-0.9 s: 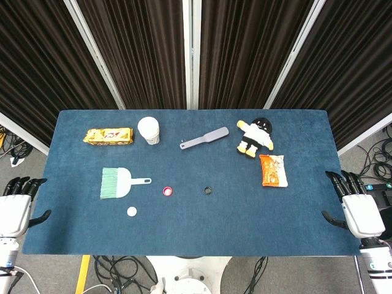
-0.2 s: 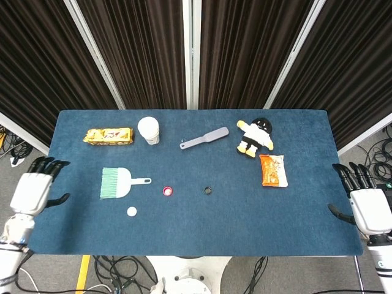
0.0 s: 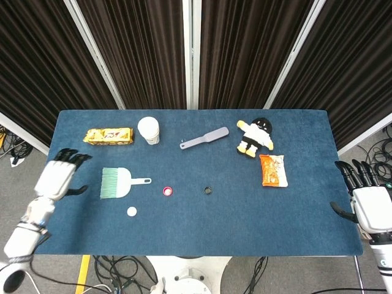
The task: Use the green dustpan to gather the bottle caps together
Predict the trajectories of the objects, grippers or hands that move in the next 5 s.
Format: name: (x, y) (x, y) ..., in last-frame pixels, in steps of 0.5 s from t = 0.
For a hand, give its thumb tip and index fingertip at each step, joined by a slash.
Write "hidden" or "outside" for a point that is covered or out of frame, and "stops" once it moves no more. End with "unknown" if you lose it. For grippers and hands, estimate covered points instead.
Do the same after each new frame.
green dustpan brush: (122, 183) (122, 183) (122, 183) (122, 183) (122, 183) (123, 184) (115, 194) (125, 203) (145, 199) (163, 187) (151, 191)
white bottle cap: (132, 211) (132, 211) (132, 211) (132, 211) (132, 211) (132, 211) (132, 211) hidden hidden (149, 214) (149, 214)
left robot hand: (86, 187)/(91, 157) (126, 180)/(131, 162) (134, 186)/(141, 168) (135, 185)/(143, 170) (136, 184)/(144, 172) (135, 184)/(142, 170) (124, 193)/(128, 178) (135, 201)/(137, 187) (156, 198)/(157, 183) (173, 185)/(175, 170) (161, 187)/(161, 173)
right robot hand: (331, 203)/(336, 162) (336, 203)/(341, 162) (339, 206)/(345, 165) (340, 207)/(347, 166) (340, 208)/(348, 167) (340, 208)/(346, 167) (338, 204)/(343, 163) (340, 204)/(345, 163) (343, 207)/(349, 165) (346, 205)/(353, 164) (343, 203)/(349, 162)

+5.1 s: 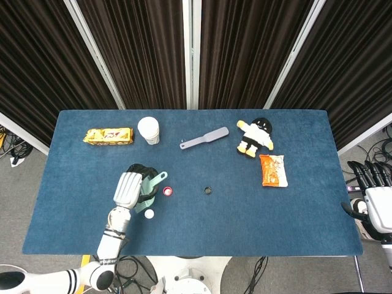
green dustpan brush: (148, 192) (151, 202) (153, 205) (161, 200) (177, 188) (178, 179) (179, 179) (200, 184) (202, 181) (162, 177) (131, 188)
white bottle cap: (149, 214) hidden hidden hidden hidden (179, 191) (179, 191) hidden hidden (202, 191) (202, 191)
red bottle cap: (168, 191) (168, 191) (168, 191) (168, 191) hidden hidden hidden hidden hidden (205, 181) (205, 181)
left robot hand: (157, 188)/(156, 174) (159, 197)/(158, 184) (161, 201)/(159, 187) (169, 196)/(168, 182) (186, 184)/(185, 171) (187, 174)/(186, 161) (189, 173)/(188, 160) (210, 179)/(211, 166) (213, 177)/(214, 163) (172, 174)/(174, 159) (130, 184)/(134, 162)
right robot hand: (342, 203)/(348, 162) (343, 203)/(348, 162) (343, 204)/(348, 162) (343, 204)/(348, 162) (347, 205)/(353, 163) (348, 205)/(355, 163) (349, 205)/(356, 163) (355, 207)/(364, 165) (358, 206)/(369, 165) (354, 203)/(362, 163) (351, 204)/(360, 163)

